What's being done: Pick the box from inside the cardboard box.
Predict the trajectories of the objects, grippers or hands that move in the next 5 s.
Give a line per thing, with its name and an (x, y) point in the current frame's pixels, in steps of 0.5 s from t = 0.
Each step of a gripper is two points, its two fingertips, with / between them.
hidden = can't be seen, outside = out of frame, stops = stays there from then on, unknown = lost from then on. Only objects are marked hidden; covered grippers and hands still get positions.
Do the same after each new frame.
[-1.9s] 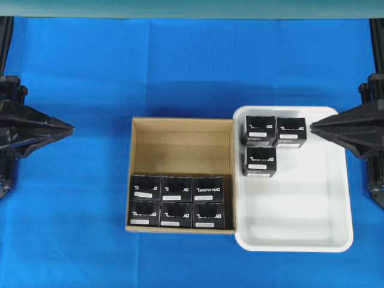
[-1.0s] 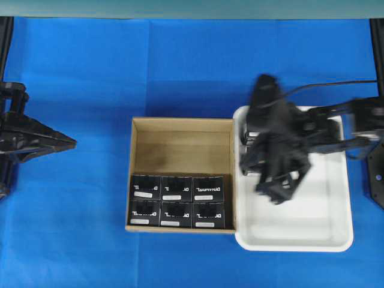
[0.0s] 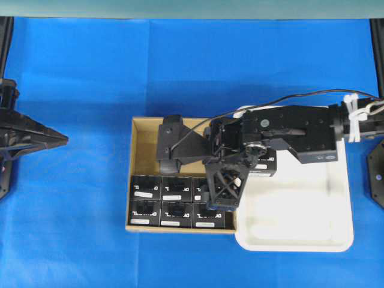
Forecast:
small black box with white label: (208, 189) (208, 189) (208, 185) (207, 174) (206, 173) (206, 173) (207, 172) (231, 166) (255, 160) (283, 162) (303, 166)
robot's right gripper: (205, 200)/(206, 160) (201, 202)/(202, 163) (206, 199)/(207, 161) (205, 183)/(208, 146) (201, 189)/(203, 150) (205, 195)/(204, 157) (202, 197)/(200, 162) (201, 186)/(200, 162) (231, 166)/(230, 139) (293, 175)/(290, 148) (301, 181)/(299, 157)

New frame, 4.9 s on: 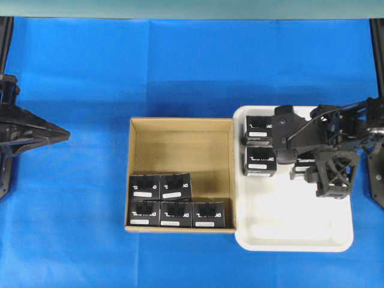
small black box with white label: (306, 166) (294, 167) stops
robot's left gripper: (53, 125)/(53, 125) (52, 126)/(52, 126) (52, 128)/(52, 128) (52, 129)/(52, 129) (52, 131)/(52, 131) (53, 133)/(53, 133) (53, 133)/(53, 133) (53, 133)/(53, 133) (53, 133)/(53, 133) (49, 132)/(49, 132) (48, 131)/(48, 131)
robot's right gripper: (307, 181)/(304, 156) (293, 182)/(292, 158) (291, 180)/(290, 156) (289, 186)/(289, 150) (290, 177)/(293, 138) (307, 169)/(309, 126) (308, 166)/(309, 123) (312, 165)/(311, 120) (320, 171)/(316, 124) (331, 169)/(323, 120) (332, 170)/(325, 122)

